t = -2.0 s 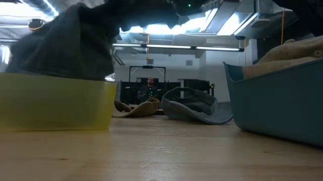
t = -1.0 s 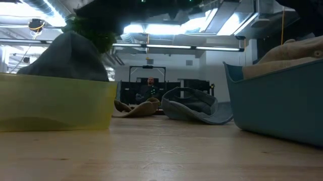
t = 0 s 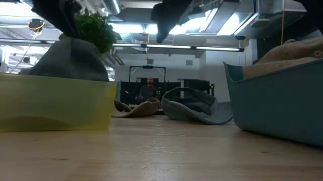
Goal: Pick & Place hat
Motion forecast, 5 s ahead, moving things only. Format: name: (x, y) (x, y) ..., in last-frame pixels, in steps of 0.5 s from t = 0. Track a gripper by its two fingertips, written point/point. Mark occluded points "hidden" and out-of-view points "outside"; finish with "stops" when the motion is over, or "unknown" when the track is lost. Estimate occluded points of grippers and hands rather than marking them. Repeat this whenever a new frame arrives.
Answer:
dark gray baseball cap: (65, 78) (67, 81) (69, 84) stops
tan baseball cap: (136, 108) (136, 108) (136, 108) (136, 108) (136, 108) (136, 108) (136, 108) (136, 108) (137, 108) (138, 108) (146, 97)
robot's left gripper: (79, 40)/(75, 40) (70, 71)/(68, 71) (89, 42)/(88, 42) (74, 70)/(72, 70) (82, 55)/(77, 56) (107, 30)/(104, 28) (142, 49)/(145, 50) (145, 88)/(148, 91) (141, 99)/(144, 106) (139, 105)/(140, 108) (145, 83)/(145, 83)
robot's right gripper: (167, 31)/(160, 42) (183, 12)/(178, 22) (203, 12)/(200, 17) (220, 21)/(216, 29) (222, 26)/(218, 33) (221, 26)/(217, 33) (212, 25)/(215, 32) (208, 25)/(214, 31) (205, 27)/(212, 33) (204, 32)/(211, 37) (216, 37)/(223, 38)

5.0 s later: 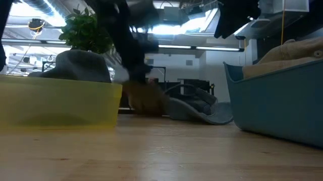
tan baseball cap: (146, 97) (144, 46) (132, 24) (140, 8) (146, 5) (147, 5) (147, 5) (146, 3) (145, 1) (142, 22) (162, 45)
robot's left gripper: (145, 83)/(145, 83) (133, 13)/(133, 12) outside outside outside outside outside outside outside outside outside
robot's right gripper: (216, 37)/(223, 38) (212, 33)/(218, 34) (196, 12)/(200, 17) (179, 6)/(183, 11) (179, 16)/(184, 22) (176, 12)/(182, 18) (178, 4)/(185, 10) outside outside outside (182, 0)/(182, 1)

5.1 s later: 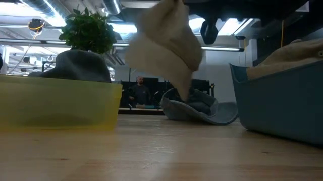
tan baseball cap: (166, 49) (166, 57) (178, 62) (183, 62) (181, 65) (165, 60) (153, 35) (146, 33) (148, 35) (145, 37) (142, 38)
robot's left gripper: outside (163, 2)/outside (177, 15)/(178, 10) (183, 0)/outside (185, 17)/(184, 11) (174, 3)/(173, 3) outside outside outside outside outside
robot's right gripper: (182, 4)/(181, 5) (177, 15)/(177, 16) (192, 5)/(192, 6) (195, 2)/(195, 3) (189, 4)/(188, 5) outside/(190, 1) outside/(200, 14) (176, 8)/(176, 19) outside/(170, 10) outside outside

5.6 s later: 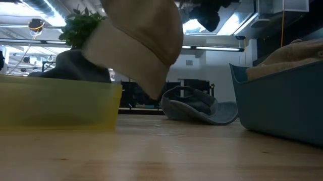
tan baseball cap: (137, 39) (150, 42) (152, 42) (152, 41) (153, 40) (168, 35) (230, 14) (287, 12) (305, 1) (307, 9) (312, 12)
robot's left gripper: outside (157, 12)/(157, 12) (161, 6)/(161, 6) (160, 8)/(160, 8) (157, 6)/(157, 6) (145, 7)/(144, 2) (137, 21)/(134, 15) stops
robot's right gripper: (193, 3)/(190, 17) (180, 11)/(182, 19) (164, 24)/(168, 34) (156, 8)/(159, 22) (158, 15)/(158, 16) (166, 12)/(166, 13) outside outside outside outside outside

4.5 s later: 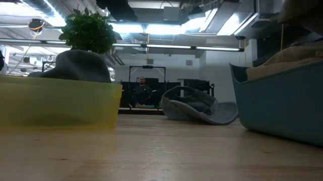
tan baseball cap: (307, 9) (312, 12) (297, 21) (292, 40) (289, 41) (289, 39) (288, 44) (291, 60) (291, 62) (290, 57) (290, 57)
robot's left gripper: (137, 21)/(134, 16) (137, 21)/(134, 16) (137, 21)/(134, 16) (137, 22)/(134, 16) (137, 22)/(134, 16) (137, 22)/(134, 16) (137, 22)/(134, 16) (137, 22)/(134, 16) (137, 22)/(134, 16) (133, 26)/(130, 20) (125, 33)/(121, 28)
robot's right gripper: outside outside outside (315, 41)/(317, 41) (300, 21)/(307, 25) outside/(260, 2) (261, 46)/(261, 47) (280, 96)/(280, 96) (269, 79)/(268, 79) (198, 27)/(200, 30) (175, 72)/(184, 73)

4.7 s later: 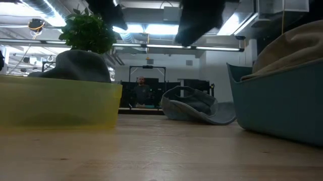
gray baseball cap: (196, 106) (196, 106) (197, 106) (197, 106) (202, 106) stops
robot's left gripper: (128, 31)/(125, 25) (125, 33)/(121, 28) (124, 33)/(122, 28) (124, 33)/(122, 28) (124, 33)/(122, 28) (124, 32)/(121, 26) (120, 26)/(116, 22) (120, 27)/(117, 24) stops
robot's right gripper: (178, 43)/(183, 47) (174, 84)/(183, 86) (176, 108)/(183, 106) (183, 102)/(190, 98) (193, 102)/(199, 98) (196, 102)/(196, 102) (194, 89)/(195, 88) (181, 92)/(185, 92) (194, 95)/(203, 92) (192, 106)/(199, 101) (198, 111)/(201, 108)

